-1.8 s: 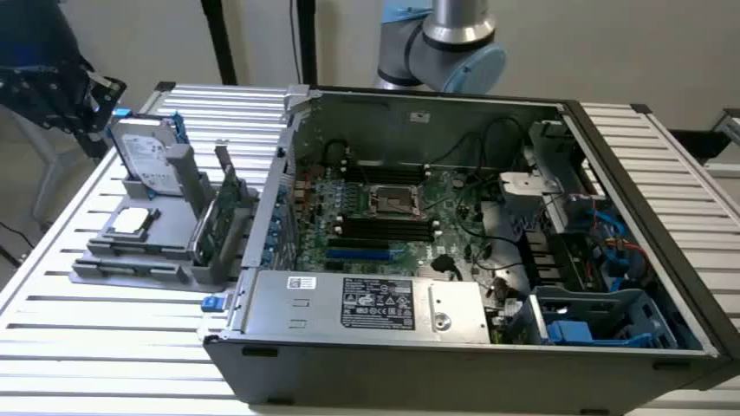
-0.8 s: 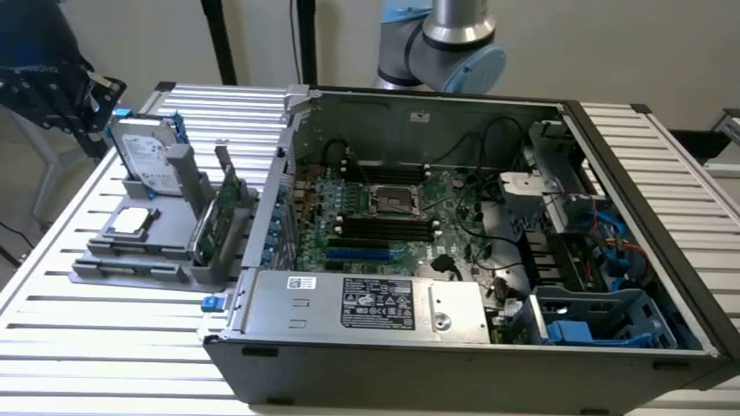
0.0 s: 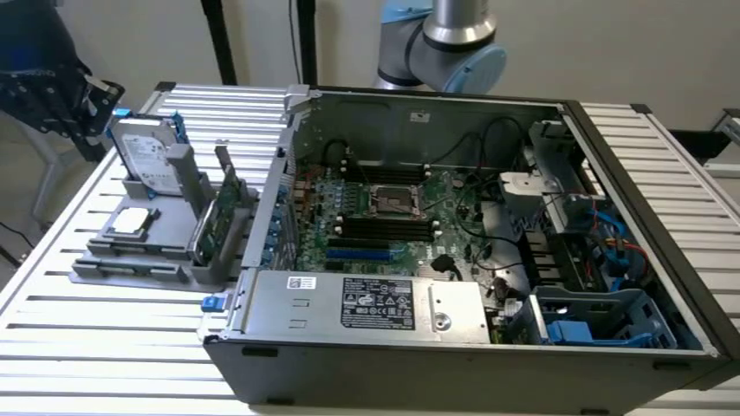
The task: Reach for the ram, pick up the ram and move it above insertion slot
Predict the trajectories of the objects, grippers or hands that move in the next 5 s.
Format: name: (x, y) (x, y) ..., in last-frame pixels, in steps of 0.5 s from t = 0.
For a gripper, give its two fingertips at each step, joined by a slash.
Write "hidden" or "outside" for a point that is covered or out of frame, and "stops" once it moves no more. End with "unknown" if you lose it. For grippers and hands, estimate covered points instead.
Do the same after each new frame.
gripper: (99, 157)/(98, 157) (97, 163)/(97, 163) (99, 171)/(99, 171) (99, 181)/(99, 181) (100, 188)/(100, 188) stops

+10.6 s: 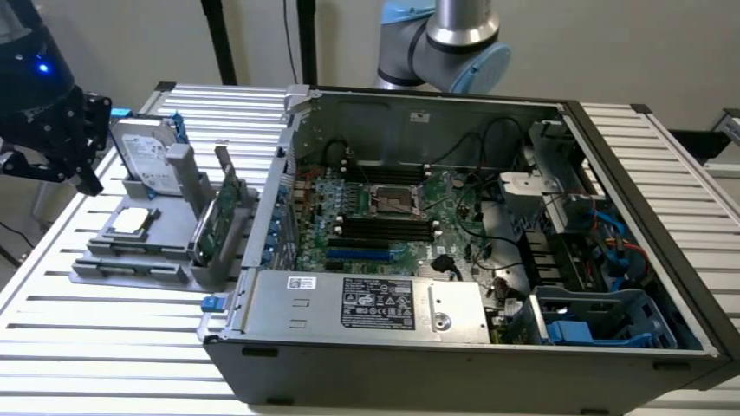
gripper: (94, 193)/(93, 193) (94, 194)/(94, 195) (94, 196)/(94, 196) (95, 197)/(94, 197) (96, 198)/(95, 198) (98, 197)/(96, 199) (103, 195)/(95, 209) (105, 199)/(96, 216) (107, 204)/(99, 221) (111, 209)/(102, 226) (114, 214)/(106, 231)

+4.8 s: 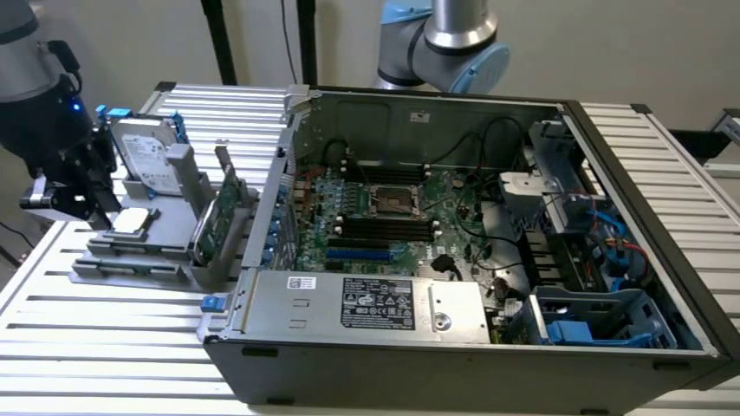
gripper: (113, 212)/(104, 229) (116, 217)/(108, 234) (118, 222)/(111, 240) (121, 228)/(113, 245) (123, 234)/(116, 251) (126, 240)/(118, 258) (129, 247)/(121, 264) (131, 254)/(124, 271) (134, 258)/(127, 276) (137, 262)/(130, 280) (139, 265)/(132, 283)

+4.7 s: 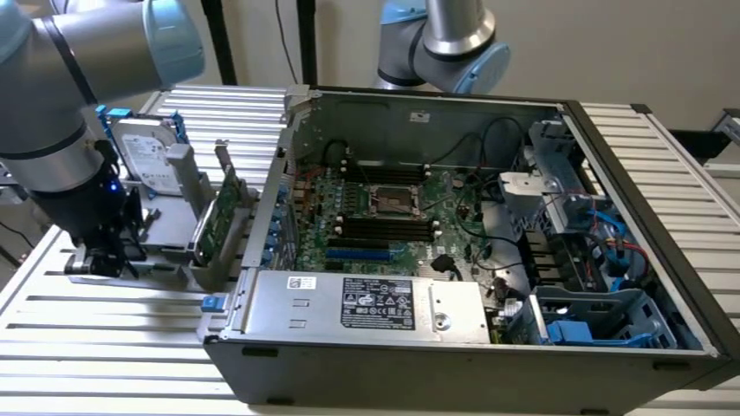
green RAM stick: (127, 268) (127, 268) (126, 269) (125, 270) (125, 270) (123, 268) (121, 263) (119, 254) (116, 245) (113, 236) (113, 226)
gripper: (138, 264)/(131, 281) (139, 265)/(132, 283) (138, 271)/(135, 277) (137, 273)/(136, 275) (137, 273)/(136, 275) (137, 273)/(136, 275) (133, 269)/(133, 271) (129, 262)/(128, 264) (124, 252)/(123, 254) (120, 241)/(119, 243) (123, 229)/(122, 231)

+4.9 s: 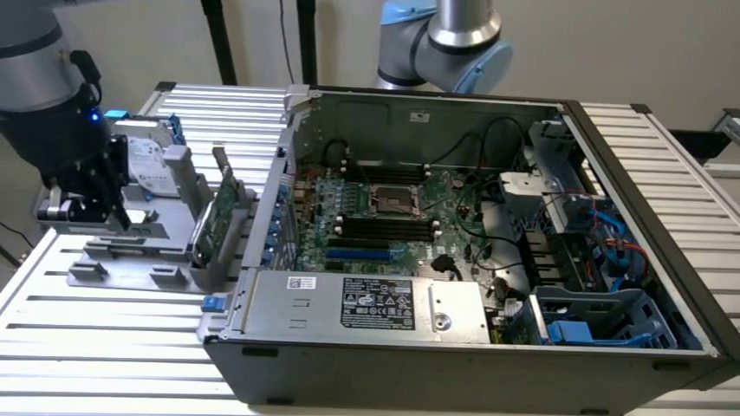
green RAM stick: (111, 229) (120, 215) (129, 202) (138, 189) (149, 178) (161, 167) (172, 157) (184, 147) (200, 143) (218, 140) (238, 138)
gripper: (121, 231)/(120, 233) (132, 219)/(131, 221) (143, 205)/(142, 208) (155, 191)/(154, 193) (167, 175)/(166, 177) (179, 158)/(178, 160) (191, 147)/(190, 149) (207, 143)/(206, 145) (225, 141)/(224, 142) (242, 138)/(242, 140) (262, 137)/(261, 139)

